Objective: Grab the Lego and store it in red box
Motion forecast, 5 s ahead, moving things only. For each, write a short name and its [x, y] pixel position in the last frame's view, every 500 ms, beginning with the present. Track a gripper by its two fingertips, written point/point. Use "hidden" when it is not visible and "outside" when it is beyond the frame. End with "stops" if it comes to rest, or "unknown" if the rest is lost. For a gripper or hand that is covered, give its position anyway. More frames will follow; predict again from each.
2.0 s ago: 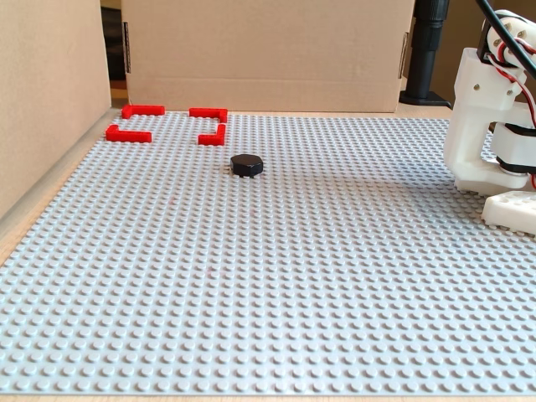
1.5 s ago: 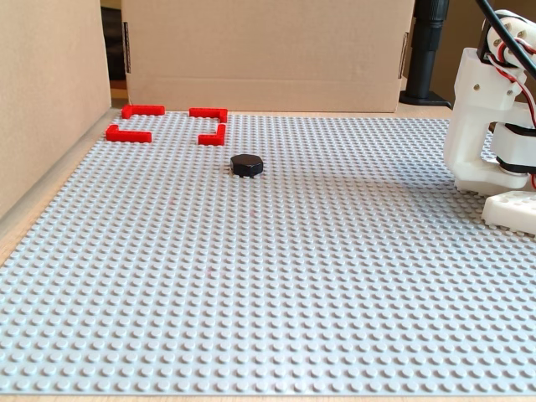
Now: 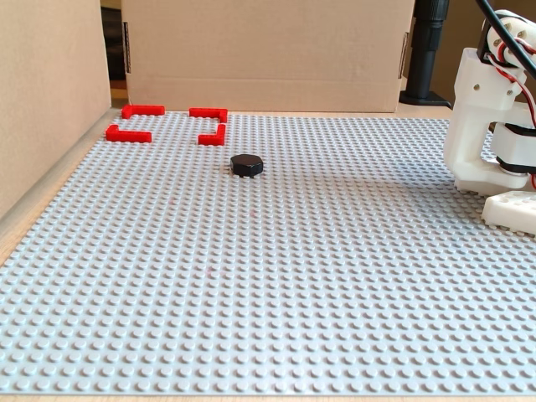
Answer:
white robot gripper: outside outside outside outside outside [271, 49]/[264, 41] [264, 94]/[260, 84] [257, 139]/[255, 126] [255, 171]/[255, 152] [247, 173]/[249, 154] [252, 179]/[253, 161]

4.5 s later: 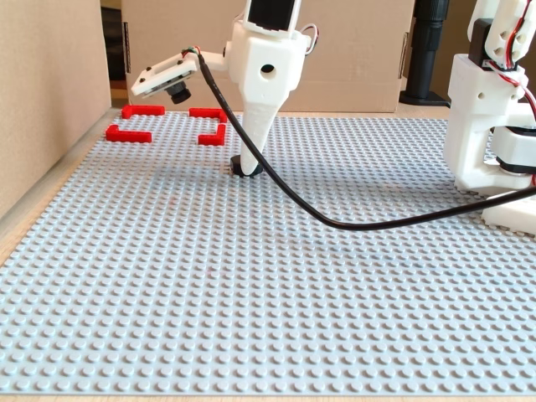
black hexagonal Lego piece: [246, 165] [246, 165] [249, 164] [236, 146] [211, 117] [187, 87] [183, 95] [191, 122] stops
white robot gripper: [247, 173]/[249, 154] [252, 179]/[253, 161] [254, 177]/[255, 164] [238, 158]/[243, 148] [211, 128]/[221, 119] [184, 97]/[200, 90] [178, 99]/[198, 90] [184, 116]/[207, 106] outside outside outside

